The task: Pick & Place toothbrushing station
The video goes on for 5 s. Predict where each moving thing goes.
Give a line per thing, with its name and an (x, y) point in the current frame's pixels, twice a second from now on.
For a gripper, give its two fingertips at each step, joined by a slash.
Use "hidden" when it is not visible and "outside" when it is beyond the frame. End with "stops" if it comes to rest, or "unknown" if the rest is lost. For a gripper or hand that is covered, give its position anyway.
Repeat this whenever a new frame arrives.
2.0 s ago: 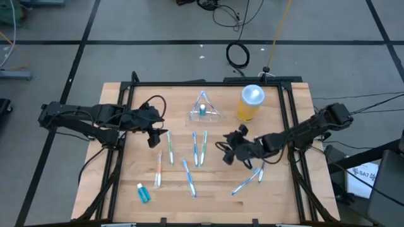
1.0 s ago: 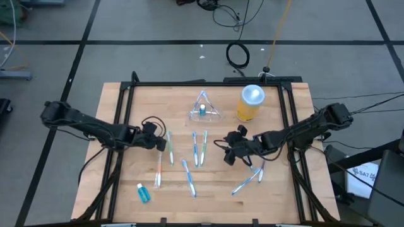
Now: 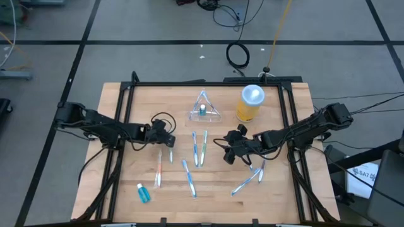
green and white toothbrush: (170, 148) (172, 142) (182, 117) (189, 109) (194, 103) (193, 100) (192, 102) (193, 103) (194, 104) stops
orange and white toothbrush: (159, 169) (150, 169) stops
robot's left gripper: (168, 136)/(170, 137) (177, 131)/(178, 131) (183, 108)/(183, 109) (193, 93)/(193, 93) (195, 92)/(195, 92) (193, 88)/(193, 88) (192, 94)/(192, 94) (193, 100)/(194, 101) (192, 101)/(196, 105) stops
robot's right gripper: (220, 145)/(223, 138) (220, 145)/(223, 138) (219, 145)/(223, 138) (219, 142)/(223, 135) (220, 144)/(224, 137) (222, 146)/(225, 139) (222, 148)/(225, 140) (222, 148)/(225, 141) (224, 149)/(227, 143) (246, 142)/(252, 139) (256, 140)/(263, 139)

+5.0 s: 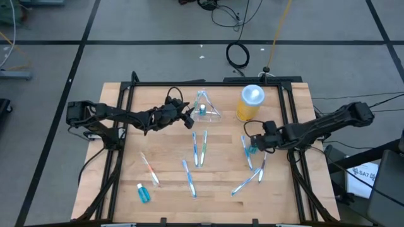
small teal bottle with white cap: (254, 145) (254, 145) (254, 145) (254, 145) (243, 145) (231, 145) (224, 146) (222, 147) stops
robot's left gripper: (190, 103)/(195, 108) (190, 103)/(195, 107) (190, 103)/(195, 107) (190, 103)/(195, 107) (193, 105)/(197, 110) (201, 113)/(204, 119) (203, 120)/(205, 127) (202, 123)/(204, 129) stops
robot's right gripper: (255, 140)/(262, 139) (250, 139)/(257, 139) (251, 139)/(256, 139) (250, 139)/(254, 138) (242, 138)/(245, 136) (232, 129)/(234, 126) (226, 137)/(227, 133) (214, 148)/(215, 141) (218, 152)/(219, 143) (218, 152)/(219, 144) (215, 152)/(216, 145)

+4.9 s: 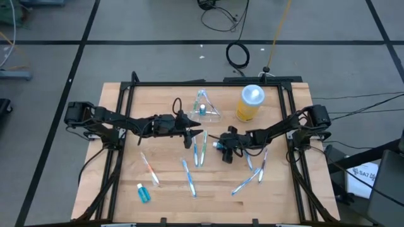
small teal bottle with white cap: (221, 146) (217, 143) (213, 141) (212, 137) (210, 135) (209, 134) (209, 134) (209, 133) (208, 129) (206, 120) (205, 110)
robot's left gripper: (201, 125)/(203, 131) (199, 135)/(201, 139) (202, 136)/(205, 139) (202, 134)/(205, 137) (204, 132)/(207, 135) (204, 133)/(207, 136) (204, 132)/(207, 134) (205, 131)/(206, 132) (204, 129)/(206, 131) (197, 107)/(199, 110) (201, 106)/(203, 109)
robot's right gripper: (216, 151)/(218, 145) (207, 144)/(208, 137) (207, 143)/(208, 136) (206, 141)/(207, 135) (204, 138)/(205, 131) (204, 137)/(205, 130) (204, 137)/(205, 130) (204, 137)/(205, 130) (205, 136)/(207, 126) (219, 134)/(222, 124) (220, 135)/(224, 125)

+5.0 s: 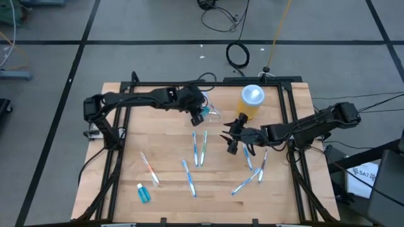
blue and white toothbrush: (247, 152) (247, 152) (247, 152) (247, 152) (247, 152) (247, 152) (247, 152) (247, 152) (244, 147) (233, 133) (220, 117)
purple and white toothbrush: (263, 166) (263, 166) (263, 166) (263, 166) (263, 166) (263, 166) (263, 166) (263, 166) (274, 164) stops
robot's left gripper: (201, 106)/(203, 109) (203, 107)/(204, 111) (202, 104)/(204, 110) (197, 102)/(199, 109) (187, 109)/(189, 116) (188, 110)/(190, 117) (186, 113)/(188, 120) (186, 113)/(188, 119) (188, 112)/(190, 119) (189, 119)/(190, 126) (190, 116)/(192, 124)
robot's right gripper: (220, 135)/(224, 125) (221, 135)/(225, 125) (221, 135)/(225, 126) (221, 135)/(225, 126) (217, 148)/(220, 139) (244, 149)/(250, 144) (242, 146)/(248, 142) (243, 144)/(246, 142) (237, 141)/(237, 141) (225, 121)/(225, 121) (217, 110)/(217, 110)

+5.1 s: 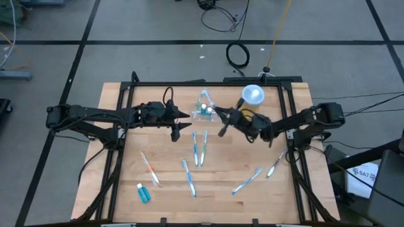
blue and white toothbrush: (218, 113) (215, 107) stops
robot's left gripper: (190, 116)/(192, 123) (189, 117)/(191, 124) (189, 117)/(191, 124) (189, 117)/(191, 124) (189, 117)/(191, 124) (189, 119)/(191, 126) (186, 138)/(187, 145) (160, 152)/(165, 156) (142, 164)/(149, 163) (136, 163)/(144, 161) (138, 162)/(146, 160)
robot's right gripper: (214, 107)/(214, 106) (212, 97)/(212, 97) (213, 100)/(213, 100) (213, 101)/(214, 101) (212, 104)/(216, 100) (215, 110)/(220, 106) (219, 126)/(223, 120) (217, 136)/(219, 130) (217, 130)/(219, 124) stops

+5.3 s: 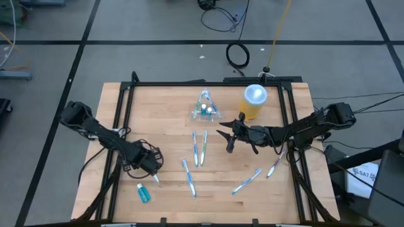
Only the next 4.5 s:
orange and white toothbrush: (150, 169) (150, 169) (150, 169) (150, 168) (151, 165) hidden (189, 132) (198, 107) (199, 96) (200, 98)
robot's left gripper: (140, 162)/(147, 159) (143, 163)/(151, 161) (141, 163)/(148, 162) (146, 160)/(146, 160) (153, 152)/(154, 152) (169, 141)/(169, 141) (194, 128)/(194, 128) (199, 104)/(199, 104) (200, 91)/(200, 91) (200, 96)/(200, 96)
robot's right gripper: (217, 130)/(219, 124) (217, 130)/(219, 124) (217, 131)/(220, 125) (218, 132)/(221, 126) (219, 133)/(222, 127) (220, 137)/(222, 132) stops

